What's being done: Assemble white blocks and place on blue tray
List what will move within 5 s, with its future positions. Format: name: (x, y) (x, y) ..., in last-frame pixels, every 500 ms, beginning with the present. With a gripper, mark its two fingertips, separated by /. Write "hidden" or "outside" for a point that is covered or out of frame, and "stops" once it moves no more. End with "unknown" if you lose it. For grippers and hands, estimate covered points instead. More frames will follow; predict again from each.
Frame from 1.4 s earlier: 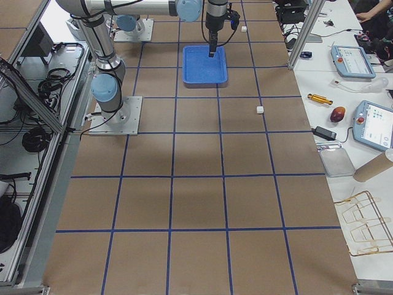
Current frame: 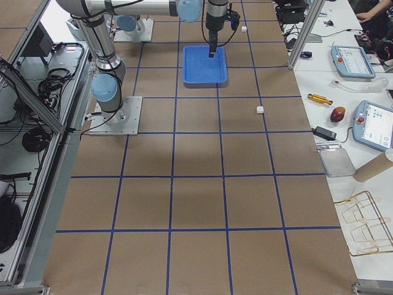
robot's left gripper: outside outside outside outside/(238, 5) (245, 5)/(238, 9) (247, 9)/(240, 14) (247, 12)/(238, 16) (249, 17)/(238, 20) (251, 23)/(239, 24) (251, 27)/(239, 28) (251, 29)/(240, 29)
robot's right gripper: (211, 45)/(211, 57) (211, 45)/(211, 58) (211, 45)/(212, 58) (211, 46)/(214, 58) (216, 48)/(224, 60) (225, 64)/(238, 75) (238, 79)/(254, 86) (246, 90)/(263, 96) (251, 99)/(269, 103) (254, 104)/(271, 106) (258, 109)/(274, 111)

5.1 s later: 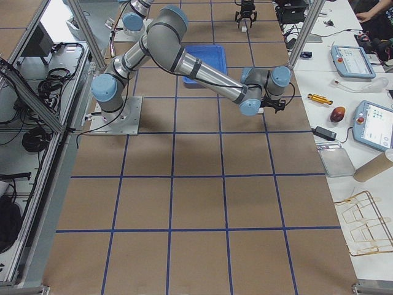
white block: (260, 110) (260, 110) (260, 110) (261, 110) (261, 110) (262, 110) (261, 107) (259, 93) (250, 83) (234, 78) (222, 74)
white block: (244, 29) (244, 28) (245, 27) (236, 30) (227, 33) (219, 36) (217, 44) hidden hidden hidden hidden
robot's left gripper: (251, 29)/(240, 29) (250, 29)/(241, 29) (248, 28)/(243, 28) (244, 24)/(239, 24) (235, 24)/(230, 23) (222, 38)/(216, 37) (210, 54)/(205, 54) (205, 60)/(200, 60) stops
robot's right gripper: (259, 110)/(275, 112) (257, 112)/(273, 114) (254, 111)/(269, 114) (254, 110)/(268, 113) (255, 111)/(267, 113) (258, 111)/(264, 112) (259, 109)/(265, 110) (260, 94)/(266, 94) (245, 82)/(251, 83) (229, 79)/(235, 79) (219, 74)/(225, 75)

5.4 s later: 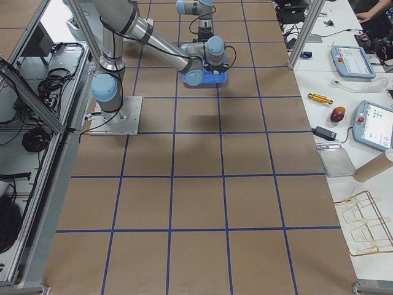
white block: (216, 72) (209, 71) (203, 69) (202, 69) stops
robot's left gripper: (213, 55)/(199, 55) (215, 50)/(202, 51) (209, 54)/(203, 54) (207, 55)/(205, 55) (207, 55)/(204, 55) (206, 56)/(205, 56) (203, 58)/(203, 58) stops
robot's right gripper: (213, 72)/(218, 73) (205, 71)/(210, 72) (201, 71)/(207, 71) (201, 71)/(206, 71) (199, 69)/(204, 70) stops

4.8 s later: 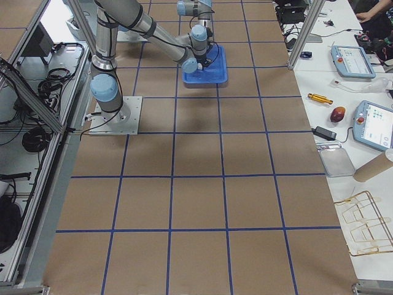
robot's left gripper: (203, 61)/(203, 61) (203, 61)/(203, 61) (203, 61)/(202, 61) (203, 61)/(203, 61) (203, 60)/(203, 60) (212, 53)/(205, 53) (220, 31)/(208, 30) (213, 3)/(202, 3) outside outside outside
robot's right gripper: (198, 68)/(203, 69) (197, 68)/(203, 69) (197, 68)/(203, 69) (195, 66)/(207, 68) (196, 61)/(210, 65) (205, 61)/(217, 68) (214, 65)/(220, 76) (210, 57)/(210, 69) (200, 48)/(198, 61) (200, 46)/(198, 58) (203, 42)/(201, 54)

